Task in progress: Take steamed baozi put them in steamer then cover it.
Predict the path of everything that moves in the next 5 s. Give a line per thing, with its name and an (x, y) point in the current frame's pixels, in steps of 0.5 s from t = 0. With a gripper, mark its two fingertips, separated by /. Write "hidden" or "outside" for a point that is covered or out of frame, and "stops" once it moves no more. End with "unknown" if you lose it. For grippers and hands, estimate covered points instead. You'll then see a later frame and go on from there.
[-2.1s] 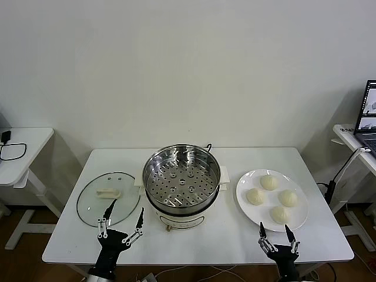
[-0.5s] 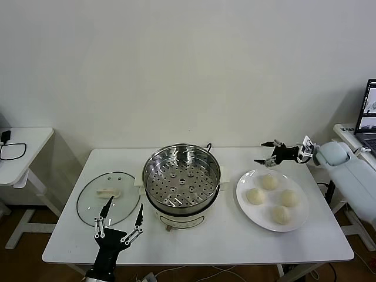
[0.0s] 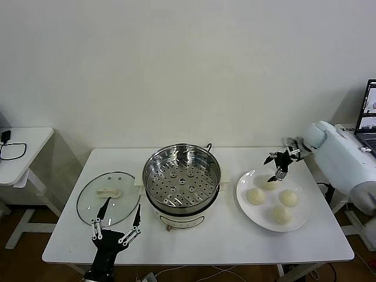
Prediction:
white baozi: (270, 182) (270, 182) (269, 182) (268, 179) (249, 162) (217, 138) (187, 151) (181, 163) stops
robot's left gripper: (108, 199)/(139, 206) (108, 200)/(139, 207) (107, 199)/(138, 206) (106, 199)/(137, 205) (109, 196)/(140, 203) (108, 196)/(139, 203) (106, 195)/(138, 202) (104, 195)/(136, 201) (102, 193)/(135, 199) (106, 191)/(139, 198) (106, 194)/(138, 200)
robot's right gripper: (269, 167)/(274, 184) (271, 172)/(277, 189) (269, 175)/(275, 191) (269, 172)/(274, 186) (245, 143)/(255, 156) (200, 139)/(216, 147) (179, 153)/(195, 158) (176, 163)/(192, 167) (176, 156)/(196, 162) (225, 144)/(238, 161) (253, 169)/(261, 187)

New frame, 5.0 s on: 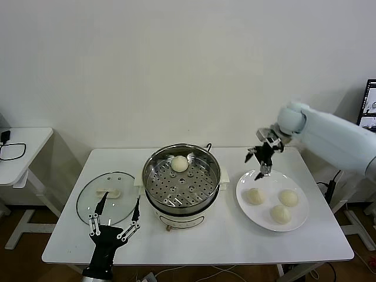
white baozi: (256, 196) (256, 196) (255, 196) (255, 189) (230, 182) (198, 175) (171, 172) (165, 177) (164, 180) stops
robot's right gripper: (253, 169)/(261, 187) (255, 184)/(262, 201) (256, 189)/(261, 204) (255, 181)/(260, 194) (234, 151)/(242, 165) (191, 156)/(199, 169) (168, 166)/(174, 179) (164, 173)/(170, 187) (171, 164)/(180, 182) (238, 156)/(248, 175) (276, 185)/(288, 204)

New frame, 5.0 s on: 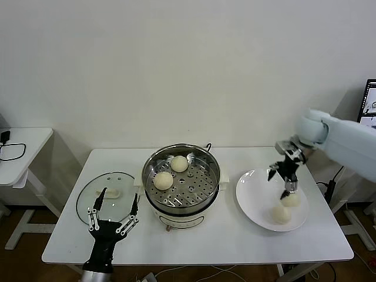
white baozi: (281, 214) (281, 214) (281, 214) (278, 207) (255, 179) (215, 162) (204, 176) (193, 190) (186, 198) stops
robot's left gripper: (104, 190)/(136, 195) (101, 190)/(133, 195) (100, 190)/(132, 195) (99, 189)/(131, 194) (101, 188)/(134, 193) (99, 187)/(132, 192) stops
robot's right gripper: (276, 185)/(288, 204) (279, 200)/(291, 219) (278, 206)/(289, 223) (278, 202)/(288, 216) (245, 160)/(258, 172) (200, 163)/(218, 168) (185, 185)/(203, 183) (181, 198)/(198, 194) (177, 196)/(200, 191) (204, 149)/(226, 159) (270, 148)/(281, 165)

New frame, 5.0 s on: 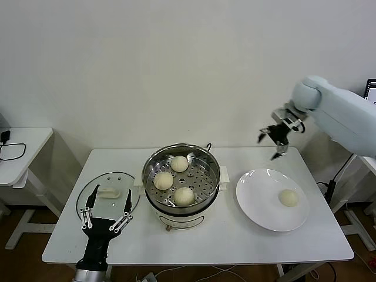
white baozi: (288, 198) (288, 198) (288, 198) (289, 197) (289, 195) (269, 179) (224, 160) (211, 161) (205, 168) (200, 174) (201, 175)
robot's right gripper: (270, 148)/(281, 165) (288, 176)/(297, 194) (287, 187)/(293, 204) (288, 191)/(294, 208) (289, 190)/(294, 203) (268, 163)/(276, 176) (221, 150)/(229, 163) (198, 160)/(206, 173) (199, 166)/(207, 178) (200, 168)/(209, 182) (198, 164)/(209, 180)

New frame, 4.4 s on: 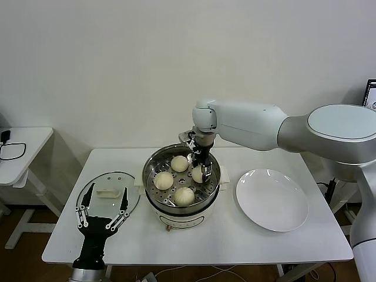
robot's left gripper: (92, 185)/(125, 189) (92, 186)/(125, 190) (90, 183)/(124, 187) (86, 173)/(119, 178) (93, 173)/(119, 183) (100, 186)/(112, 198) (102, 190)/(109, 202) (103, 184)/(108, 196) (104, 180)/(109, 193) (105, 177)/(110, 189) (107, 174)/(110, 186)
robot's right gripper: (200, 168)/(208, 182) (199, 165)/(210, 182) (184, 148)/(191, 168) (202, 88)/(187, 108) (269, 111)/(245, 115) (309, 153)/(284, 151) (317, 174)/(292, 170) (313, 179)/(288, 175) (312, 181)/(287, 178) stops

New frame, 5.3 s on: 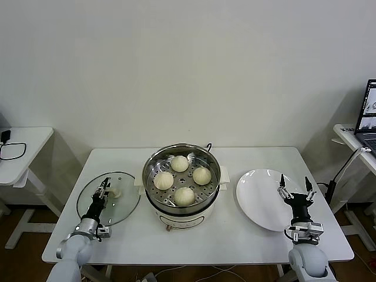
glass lid with cream handle: (109, 199) (103, 196) (82, 173) (112, 161) (146, 160) (169, 166) (177, 169) (181, 171) (181, 173) stops
robot's left gripper: (108, 177)/(110, 184) (105, 178)/(106, 180) (82, 155)/(83, 157) (94, 131)/(96, 133) (141, 135)/(143, 137) (168, 141)/(169, 144) (180, 146)/(180, 148) (183, 148)/(184, 151) (184, 151)/(184, 153) stops
robot's right gripper: (309, 179)/(285, 176) (308, 179)/(284, 176) (303, 179)/(279, 177) (293, 179)/(271, 178) (282, 178)/(260, 178) (279, 180)/(258, 179) (280, 181)/(258, 180) (282, 181)/(261, 181) stops

